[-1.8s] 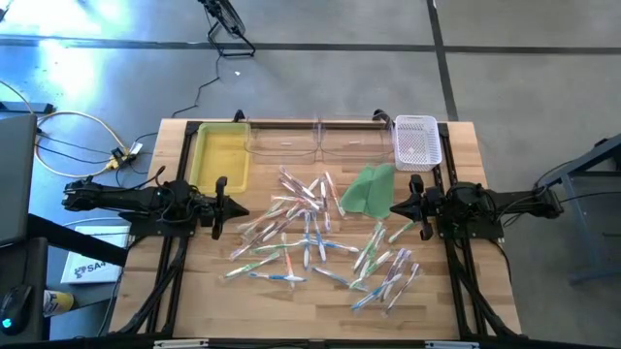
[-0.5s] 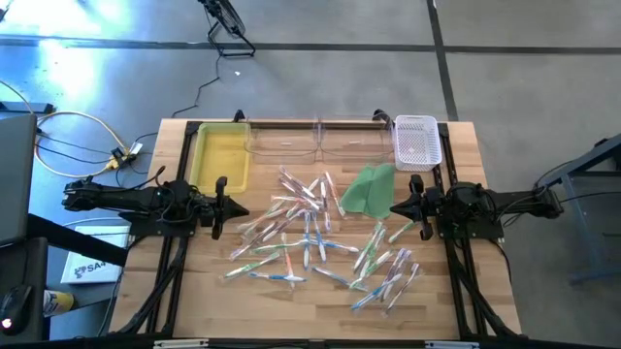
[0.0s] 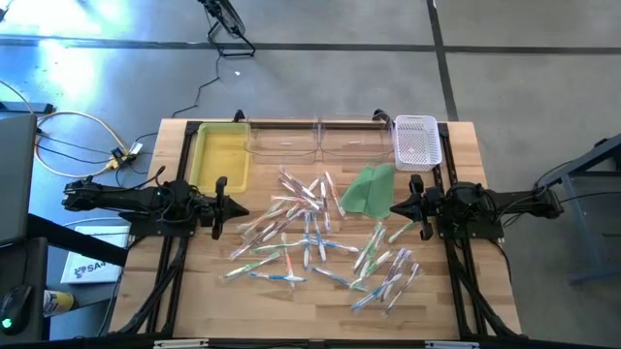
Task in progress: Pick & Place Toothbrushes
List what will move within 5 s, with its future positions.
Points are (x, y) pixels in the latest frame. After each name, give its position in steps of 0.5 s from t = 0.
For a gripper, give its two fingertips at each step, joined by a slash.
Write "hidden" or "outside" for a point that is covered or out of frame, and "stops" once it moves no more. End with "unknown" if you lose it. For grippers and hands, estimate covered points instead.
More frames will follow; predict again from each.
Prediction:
robot's left gripper: (250, 216)/(250, 216) (250, 216)/(250, 216) (250, 216)/(250, 216) (250, 215)/(250, 216) (250, 215)/(250, 215) (250, 214)/(250, 215) (250, 205)/(250, 206) (249, 200)/(249, 201) stops
robot's right gripper: (390, 209)/(390, 208) (390, 209)/(390, 208) (390, 208)/(390, 208) (391, 209)/(391, 209) (391, 208)/(391, 208) (391, 208)/(391, 208) (391, 208)/(391, 208) (392, 205)/(392, 205) (393, 195)/(393, 195) (384, 200)/(384, 200) (366, 208)/(366, 208)

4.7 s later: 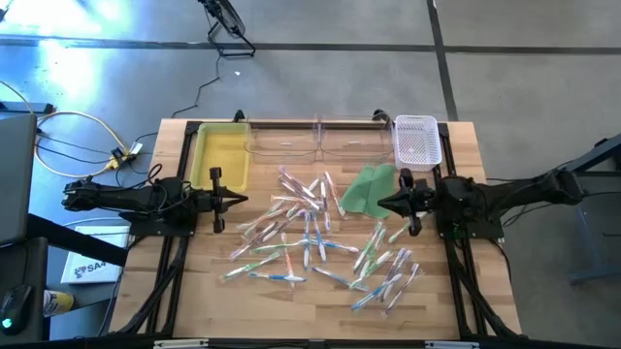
blue wrapped toothbrush: (307, 240) (307, 240) (307, 240) (307, 240) (307, 240) (307, 240) (307, 240) (307, 240) (307, 240) (305, 246) (303, 253)
green wrapped toothbrush: (280, 246) (280, 246) (280, 246) (280, 246) (280, 246) (280, 246) (280, 246) (280, 246) (280, 246) (280, 253) (279, 260)
robot's right gripper: (377, 202)/(377, 202) (357, 216)/(357, 215) (344, 228)/(344, 228) (342, 229)/(342, 229) (340, 227)/(340, 227) (340, 232)/(340, 223) (339, 241)/(338, 232) (342, 254)/(342, 246) (345, 246)/(346, 238) (346, 242)/(347, 241) (346, 245)/(346, 245)

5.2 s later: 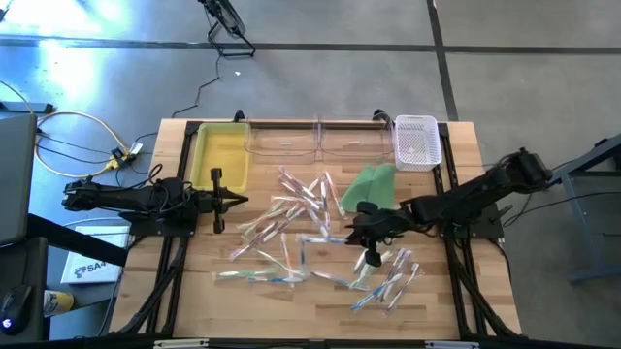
blue wrapped toothbrush: (325, 239) (325, 228) (322, 220) (322, 213) (317, 202) (310, 191) (307, 187) stops
blue wrapped toothbrush: (320, 226) (327, 218) stops
robot's left gripper: (249, 200)/(249, 200) (249, 200)/(249, 200) (249, 199)/(249, 199) (249, 199)/(249, 199) (244, 185)/(245, 189) (247, 183)/(249, 193) (274, 181)/(275, 192) (300, 180)/(300, 191) (301, 183)/(301, 194) (308, 184)/(308, 194) (308, 187)/(308, 191)
robot's right gripper: (346, 243)/(346, 243) (342, 232)/(342, 231) (341, 225)/(341, 225) (344, 219)/(344, 218) (337, 206)/(337, 205) (327, 194)/(327, 194) (320, 193)/(320, 192) stops

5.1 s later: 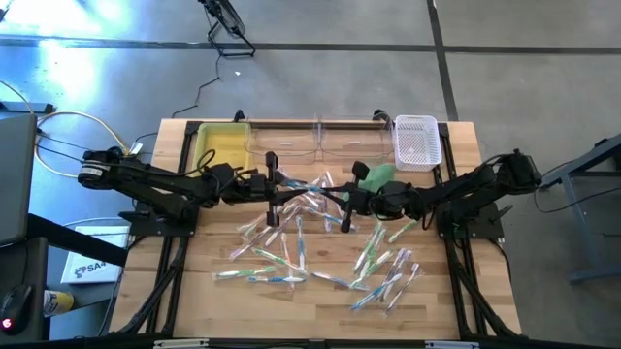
blue wrapped toothbrush: (307, 187) (293, 173) (271, 163) (243, 156) (220, 151) (219, 152) (221, 159) (225, 162) stops
robot's left gripper: (308, 187)/(308, 191) (305, 181)/(306, 185) (266, 148)/(267, 151) (228, 136)/(230, 139) (225, 137)/(227, 139) (217, 144)/(219, 146) (214, 145)/(219, 150) (213, 143)/(222, 151) (214, 147)/(219, 154) (246, 135)/(247, 135) (272, 162)/(272, 162)
robot's right gripper: (321, 190)/(321, 189) (325, 198)/(331, 182) (336, 207)/(340, 190) (338, 214)/(339, 204) stops

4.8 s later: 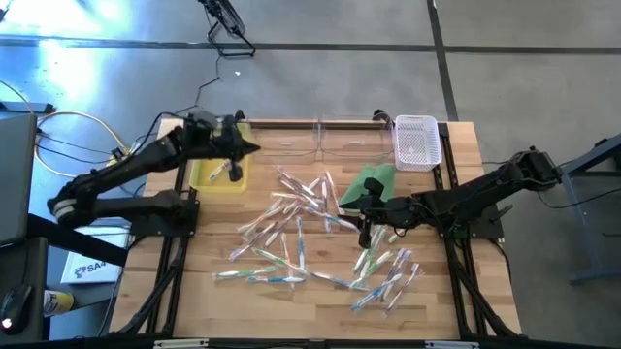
robot's left gripper: (261, 149)/(261, 149) (278, 178)/(278, 178) (280, 200)/(280, 200) (279, 204)/(279, 204) (279, 205)/(279, 205) (279, 204)/(279, 204) (279, 205)/(279, 205) (279, 205)/(279, 205) (279, 205)/(279, 205) (279, 205)/(279, 205) (280, 193)/(280, 193)
robot's right gripper: (338, 215)/(340, 207) (338, 215)/(340, 207) (338, 214)/(340, 207) (338, 214)/(340, 207) (339, 215)/(340, 208) (339, 223)/(340, 217) (342, 223)/(345, 213) (343, 229)/(346, 219) (342, 229)/(344, 222) (342, 227)/(343, 225) (343, 220)/(344, 217)

